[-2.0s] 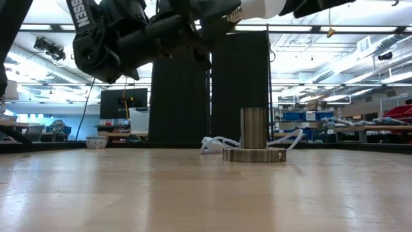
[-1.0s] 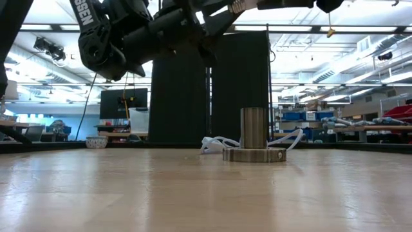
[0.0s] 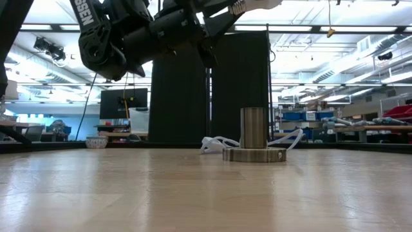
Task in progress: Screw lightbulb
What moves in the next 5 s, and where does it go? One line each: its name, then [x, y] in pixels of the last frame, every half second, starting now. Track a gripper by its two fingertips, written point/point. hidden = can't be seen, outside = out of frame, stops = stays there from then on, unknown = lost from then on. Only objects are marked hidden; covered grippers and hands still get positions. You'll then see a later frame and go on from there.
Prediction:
white light bulb: [257, 2] [263, 6] [268, 17] [270, 25] [269, 29] [274, 47] [276, 73] [277, 100] [306, 141] [295, 147] [280, 148]
metal lamp socket with white cord: [254, 138] [254, 138] [254, 138] [254, 138] [254, 138] [254, 138] [252, 138] [250, 138] [242, 138] hidden hidden
robot's left gripper: [242, 12]/[240, 1] [243, 14]/[241, 3] [249, 34]/[248, 24] [250, 41]/[250, 32] [251, 47]/[251, 39] [254, 65]/[254, 57] [262, 71]/[262, 64] [255, 86]/[256, 79] [253, 100]/[256, 95] [248, 94]/[248, 85] [251, 84]/[250, 75]
robot's right gripper: outside [260, 7]/[246, 2] [277, 25]/[257, 25] [271, 38]/[252, 36] [271, 41]/[251, 39] [272, 48]/[250, 46] [276, 56]/[255, 53] [272, 72]/[250, 69] [271, 104]/[254, 96] [283, 90]/[285, 95] [313, 84]/[308, 101]

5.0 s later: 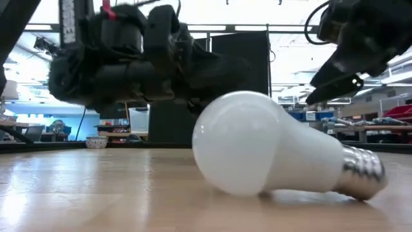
white light bulb: [280, 148] [303, 146] [323, 145] [300, 144] [286, 144] [285, 144] [284, 144] [284, 144] [286, 143] [287, 143] [291, 143]
robot's left gripper: [251, 84]/[250, 75] [239, 72]/[239, 66] [224, 82]/[220, 77] [217, 119]/[213, 118] [227, 146]/[230, 156] [225, 141]/[229, 148] [223, 146]/[225, 153] [236, 152]/[241, 160] [244, 157]/[248, 168] [249, 160]/[257, 173] [265, 150]/[281, 163]
robot's right gripper: [313, 84]/[308, 101] [352, 87]/[325, 109] [367, 155]/[347, 160] [321, 156]/[310, 150] [306, 158]/[290, 148] [308, 161]/[288, 151] [290, 154]/[273, 144] [292, 154]/[271, 145] [303, 153]/[284, 144] [334, 174]/[309, 158] [311, 170]/[292, 157]

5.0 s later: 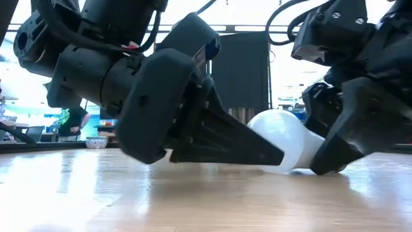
white light bulb: [291, 143] [290, 143] [289, 144] [292, 143] [308, 140] [310, 135] [292, 106] [261, 59] [236, 57] [226, 72] [223, 83]
robot's left gripper: [265, 150]/[281, 163] [272, 145]/[290, 158] [272, 146]/[292, 158] [283, 148]/[303, 164] [296, 155]/[320, 174] [299, 152]/[318, 166] [295, 139]/[312, 149] [258, 78]/[268, 73] [230, 73]/[232, 67] [223, 94]/[223, 88] [224, 102]/[224, 95]
robot's right gripper: [311, 170]/[292, 157] [292, 162]/[279, 151] [312, 171]/[293, 157] [317, 174]/[297, 159] [325, 174]/[302, 160] [325, 175]/[303, 160] [348, 150]/[320, 142] [341, 121]/[320, 117] [346, 111]/[325, 109] [333, 111]/[316, 109] [299, 104]/[291, 105]

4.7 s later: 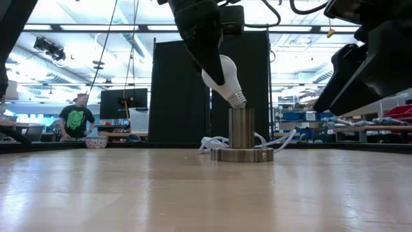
white light bulb: [223, 80] [222, 85] [221, 87] [219, 88] [217, 88] [211, 88] [202, 89] stops
metal lamp socket with white cord: [242, 138] [238, 138] [235, 138] [233, 138] [230, 138] [224, 138] [214, 138] stops
robot's left gripper: [221, 96]/[221, 90] [221, 105]/[220, 98] [222, 104]/[220, 99] [219, 105]/[217, 100] [217, 106]/[213, 101] [219, 105]/[213, 101] [223, 103]/[217, 99] [236, 97]/[231, 94] [236, 57]/[230, 46] [225, 21]/outside [183, 108]/[187, 99]
robot's right gripper: [331, 112]/[315, 110] [289, 121]/[286, 118] [257, 114]/[256, 118] [244, 101]/[244, 108] [248, 107]/[248, 114] [232, 137]/[235, 140] [225, 137]/[230, 141] [224, 136]/[229, 140] [224, 136]/[230, 140] [226, 140]/[232, 144] [226, 140]/[232, 143]

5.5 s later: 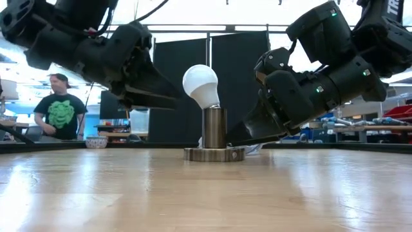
white light bulb: [202, 88] [202, 88] [202, 88] [203, 86] [204, 85] [206, 85] [214, 84] [220, 83] [222, 82] [225, 80] [228, 80]
metal lamp socket with white cord: [214, 138] [214, 138] [214, 138] [214, 138] [214, 138] [217, 138] [224, 138] [230, 138] stops
robot's left gripper: [180, 110]/[184, 102] [191, 122]/[198, 114] [196, 117]/[205, 110] [210, 102]/[218, 93] [216, 105]/[225, 99] [219, 106]/[225, 100] [227, 111]/[232, 103] [238, 111]/[243, 104] [240, 110]/[245, 104] [242, 111]/[247, 104] [244, 112]/[248, 104]
robot's right gripper: [226, 139]/[232, 143] [226, 139]/[231, 143] [226, 139]/[232, 143] [226, 139]/[232, 143] [226, 139]/[232, 143] [225, 139]/[231, 143] [225, 138]/[232, 143] [223, 135]/[230, 140] [225, 137]/[231, 141] [245, 134]/[245, 139] [240, 124]/[240, 131]

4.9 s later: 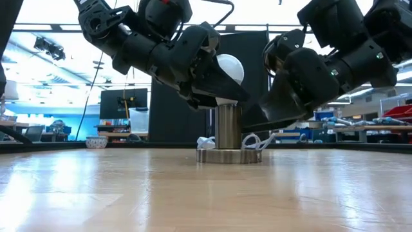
white light bulb: [227, 79] [233, 82] [238, 84] [241, 84] [240, 80] [237, 74] [230, 68] [221, 62] [222, 69] [223, 76] [223, 84]
metal lamp socket with white cord: [229, 138] [225, 138] [222, 138] [220, 138] [221, 138] [224, 138] stops
robot's left gripper: [244, 111]/[248, 104] [244, 112]/[247, 105] [244, 112]/[247, 105] [242, 114]/[246, 108] [246, 106]/[250, 101] [243, 97]/[246, 92] [239, 93]/[242, 88] [234, 83]/[238, 76] [236, 92]/[240, 86] [243, 106]/[248, 101] [243, 108]/[248, 103]
robot's right gripper: [239, 124]/[239, 131] [244, 121]/[243, 130] [235, 105]/[235, 117] [238, 111]/[237, 122] [244, 92]/[243, 105] [246, 83]/[245, 96] [238, 76]/[239, 91] [239, 78]/[240, 93] [243, 69]/[243, 87] [244, 68]/[245, 85] [238, 60]/[240, 77]

